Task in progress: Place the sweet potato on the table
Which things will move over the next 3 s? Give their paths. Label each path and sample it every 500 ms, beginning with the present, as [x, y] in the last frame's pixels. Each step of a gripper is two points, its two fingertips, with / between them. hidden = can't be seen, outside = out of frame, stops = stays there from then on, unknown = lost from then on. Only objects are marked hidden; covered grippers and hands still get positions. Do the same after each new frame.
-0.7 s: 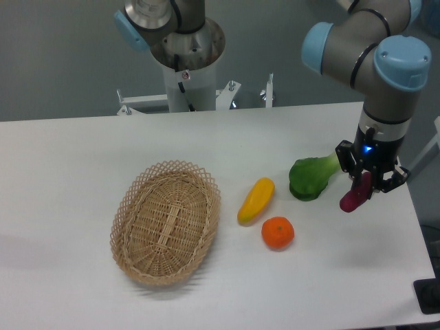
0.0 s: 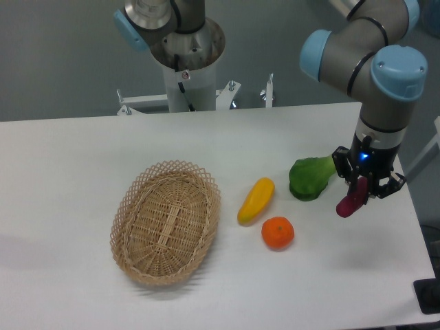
purple sweet potato: [353, 197] [345, 234] [332, 261] [320, 265] [319, 267] [328, 272] [331, 278]
gripper: [361, 198]/[355, 195] [353, 234]/[347, 232] [342, 260]/[336, 258] [326, 262]/[320, 259] [344, 267]/[309, 248] [361, 258]/[321, 246] [385, 233]/[340, 223]

